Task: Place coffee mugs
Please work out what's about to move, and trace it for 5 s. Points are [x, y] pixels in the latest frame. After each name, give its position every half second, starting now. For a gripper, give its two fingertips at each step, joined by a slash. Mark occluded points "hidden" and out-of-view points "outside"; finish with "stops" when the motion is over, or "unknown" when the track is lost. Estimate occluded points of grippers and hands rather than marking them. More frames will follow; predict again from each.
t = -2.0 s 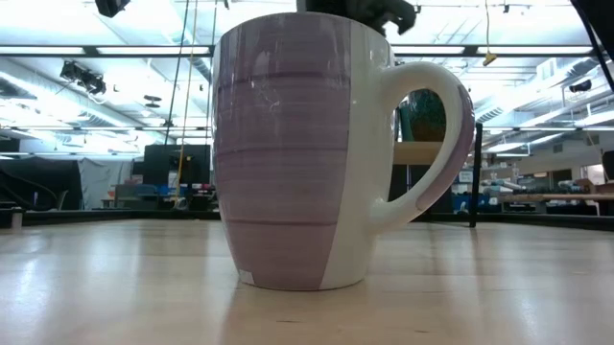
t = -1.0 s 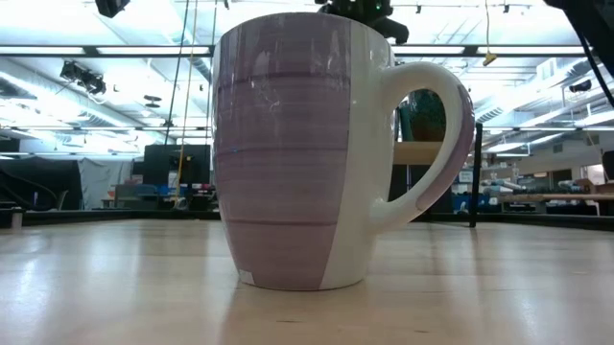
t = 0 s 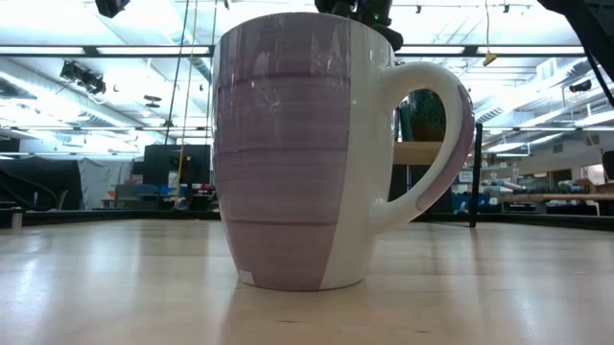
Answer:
robot's right gripper: [349, 89]/[347, 90] [351, 99]/[349, 100] [354, 100]/[349, 101] [353, 101]/[348, 101] [353, 100]/[347, 99] [348, 85]/[343, 84] [356, 70]/[351, 70] [373, 74]/[370, 74] [375, 88]/[374, 90] [360, 94]/[362, 96] [360, 95]/[362, 96]

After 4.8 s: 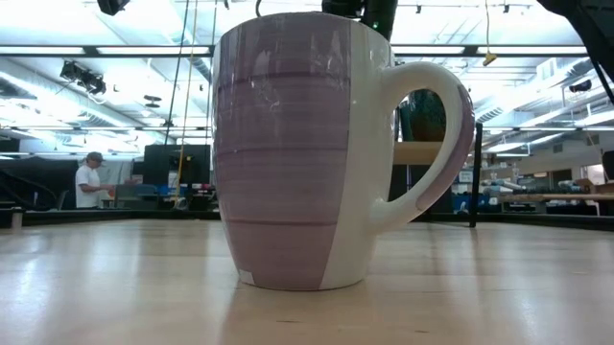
robot's right gripper: [361, 95]/[363, 96] [361, 92]/[364, 95] [350, 89]/[360, 94] [340, 86]/[351, 92] [350, 76]/[360, 85] [337, 29]/[344, 44] outside outside outside outside [430, 18]/[358, 20]

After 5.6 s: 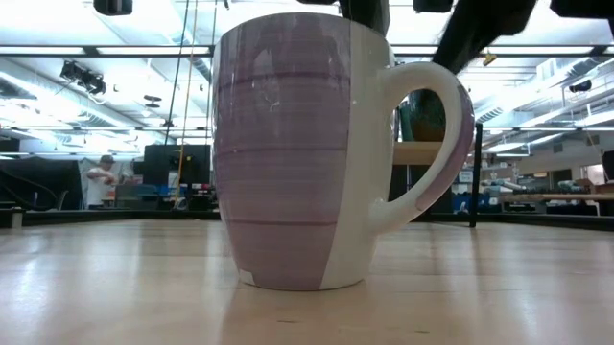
purple and white mug: [321, 148] [335, 143] [347, 137] [360, 113] [362, 79] [375, 63] [379, 74] [380, 87] [381, 96] [383, 107] [384, 112]
robot's right gripper: [415, 83]/[350, 74] [402, 79]/[387, 78] [402, 73]/[394, 74] [384, 53]/[380, 56] [369, 30]/[367, 32] [389, 15]/[387, 16] [386, 44]/[384, 45] [389, 58]/[387, 59] [394, 68]/[392, 69] [396, 78]/[394, 79] [399, 87]/[397, 88]

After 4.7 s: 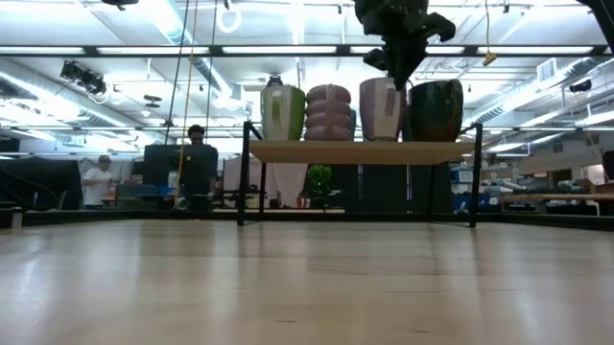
robot's left gripper: outside outside outside outside outside outside outside outside outside [167, 21]/[168, 3] [168, 66]/[169, 48]
robot's right gripper: [395, 79]/[393, 80] [398, 88]/[394, 89] [402, 92]/[392, 95] [400, 94]/[390, 95] [396, 85]/[387, 84] [399, 70]/[391, 70] [377, 13]/[379, 21] outside outside outside [437, 14]/[435, 27]

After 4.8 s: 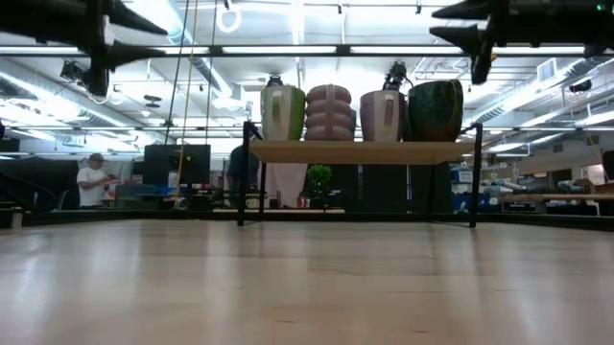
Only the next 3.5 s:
robot's left gripper: [167, 49]/[168, 30] [168, 82]/[168, 64] [168, 87]/[169, 68] stops
robot's right gripper: [428, 2]/[426, 17] [450, 30]/[447, 41] [466, 29]/[464, 34] [464, 44]/[464, 48] stops

